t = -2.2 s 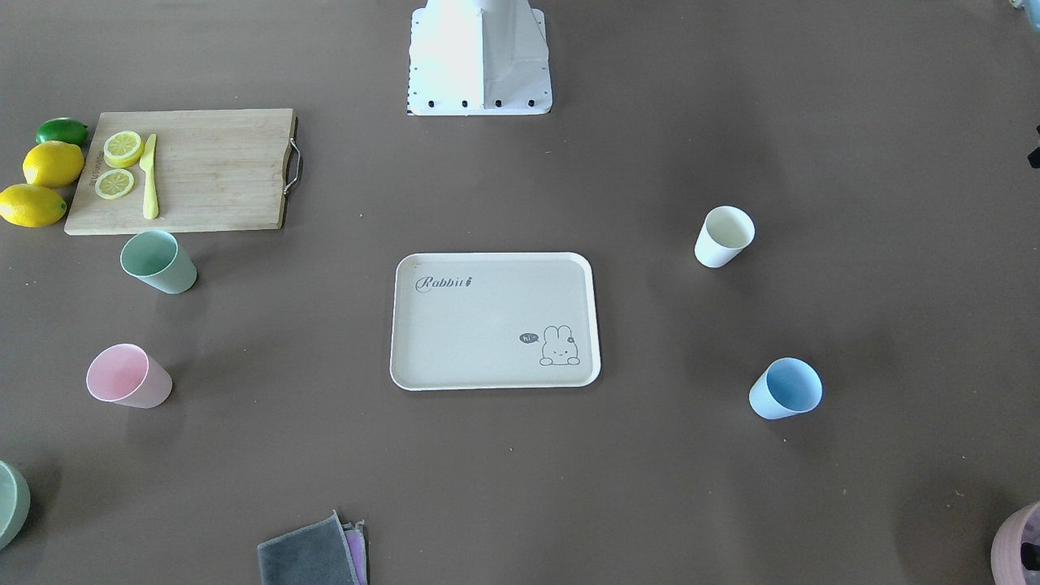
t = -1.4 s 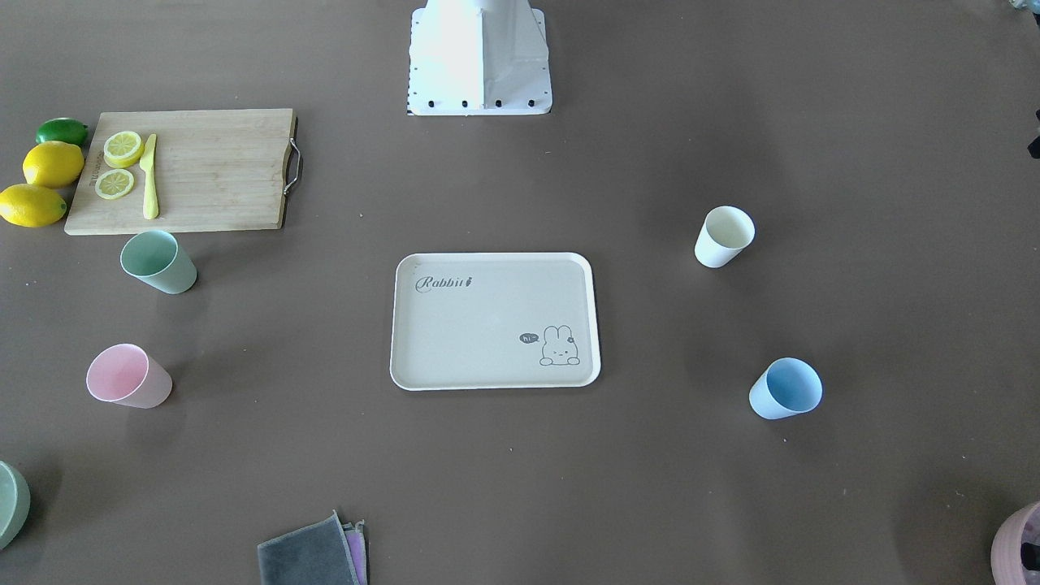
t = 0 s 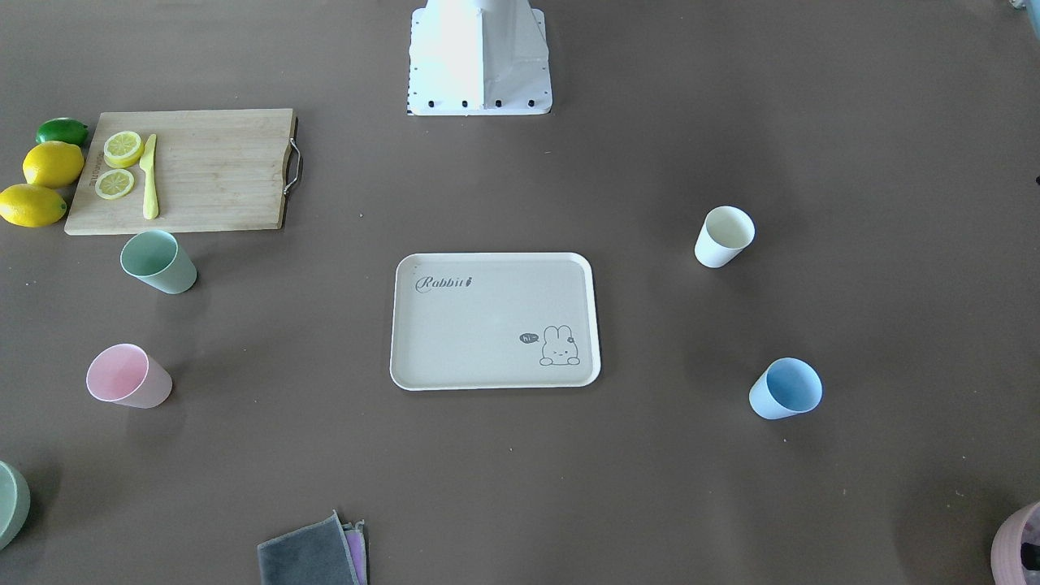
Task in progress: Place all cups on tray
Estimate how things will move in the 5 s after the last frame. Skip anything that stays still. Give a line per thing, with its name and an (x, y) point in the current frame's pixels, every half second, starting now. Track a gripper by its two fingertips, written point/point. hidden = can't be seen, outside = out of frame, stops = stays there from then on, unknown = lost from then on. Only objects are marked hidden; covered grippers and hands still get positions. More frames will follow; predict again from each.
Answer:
cream white cup: (725, 237) (725, 237) (725, 237) (725, 237) (724, 237) (721, 233) (647, 246) (572, 259) (555, 265) (551, 269) (549, 271)
robot's left gripper: outside (990, 226)/(929, 201) (869, 237)/(815, 222) (795, 243)/(743, 231) (770, 247)/(731, 238) (728, 239)/(726, 238) (647, 248)/(646, 247) (587, 264)/(585, 263) (570, 274)/(568, 273) (608, 289)/(579, 283) (822, 267)/(753, 250)
robot's right gripper: outside outside outside outside outside outside outside outside (3, 310)/outside (24, 320)/outside (69, 337)/(0, 341)

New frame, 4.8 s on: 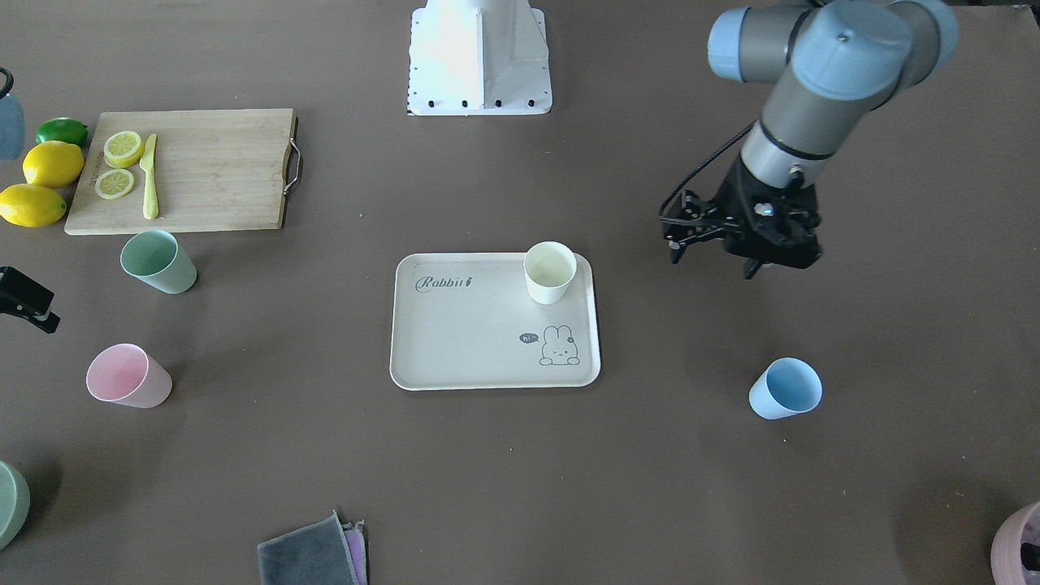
pink cup: (128, 375) (130, 375) (131, 375) (177, 362) (267, 335) (357, 309) (427, 318) (442, 328) (451, 339) stops
robot's left gripper: (749, 273)/(683, 258) (938, 258)/(864, 239) (955, 258)/(880, 238) (954, 262)/(880, 242) (950, 305)/(875, 286) (930, 377)/(858, 362) (921, 403)/(850, 389) (918, 404)/(847, 390) (889, 394)/(822, 379) (854, 391)/(794, 377) (832, 392)/(790, 382)
robot's right gripper: (55, 328)/outside (101, 365)/(37, 367) (124, 378)/(77, 379) (144, 384)/(141, 384) (207, 365)/(205, 364) (338, 306)/(335, 305) (412, 310)/(410, 309) (441, 344)/(428, 339) (450, 341)/(397, 321) (373, 293)/(305, 276) (208, 287)/(132, 278)

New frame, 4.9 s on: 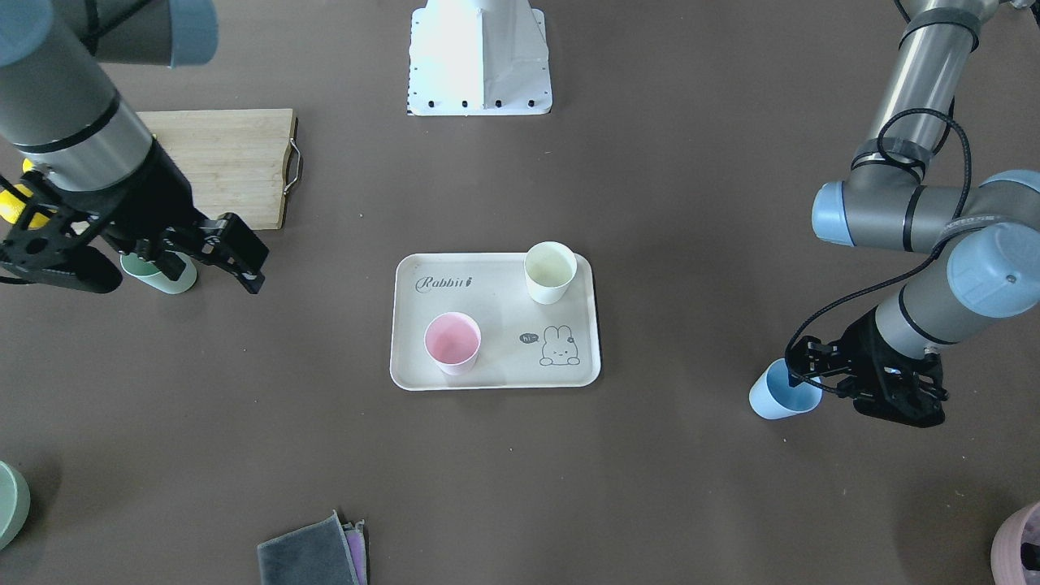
blue cup: (786, 388) (720, 373) (653, 357) (593, 341) (561, 328) stops
green cup: (158, 262) (158, 262) (158, 262) (158, 262) (158, 262) (158, 262) (158, 262) (158, 262) (158, 262) (195, 262) (285, 262)
robot's left gripper: (839, 392)/(790, 380) (808, 391)/(797, 388) (745, 386)/(743, 385) (608, 342)/(606, 341) (589, 331)/(575, 329) (668, 339)/(610, 327) (844, 319)/(771, 298) (860, 316)/(788, 295) stops
robot's right gripper: (259, 286)/(186, 275) (96, 280)/(16, 279) (17, 273)/outside (1, 306)/outside (3, 310)/outside (39, 315)/outside (117, 285)/(49, 283) (138, 263)/(74, 267) (154, 261)/(109, 263) (155, 261)/(153, 261) (247, 269)/(245, 268)

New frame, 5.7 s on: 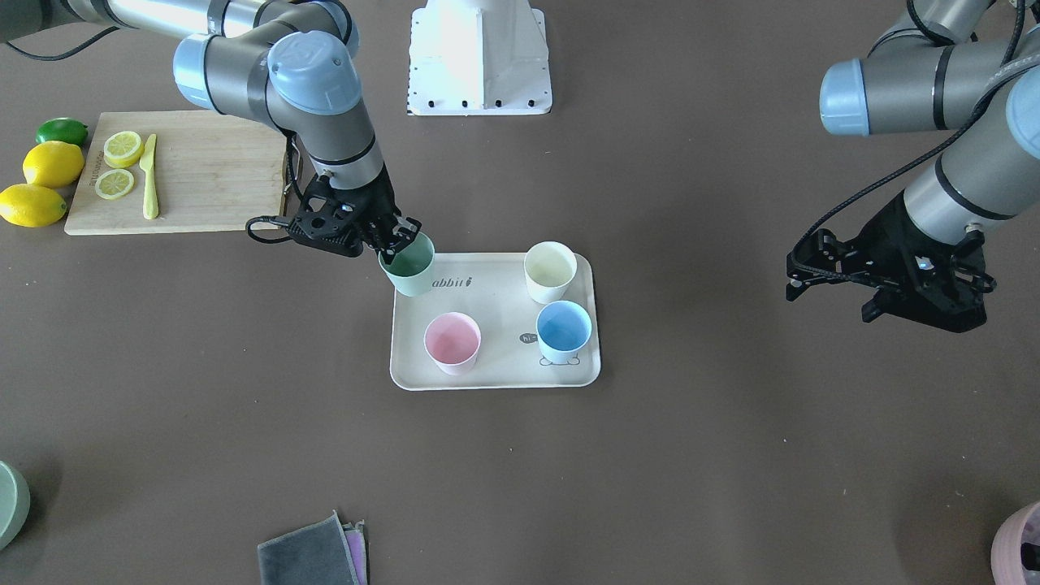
robot's left gripper: (860, 315)/(790, 294) (861, 314)/(791, 293) (917, 312)/(845, 293) outside/(1012, 250) outside outside outside outside outside stops
robot's right gripper: (390, 260)/(388, 259) (418, 265)/(398, 260) (369, 285)/(310, 272) (85, 287)/(5, 287) outside outside outside stops

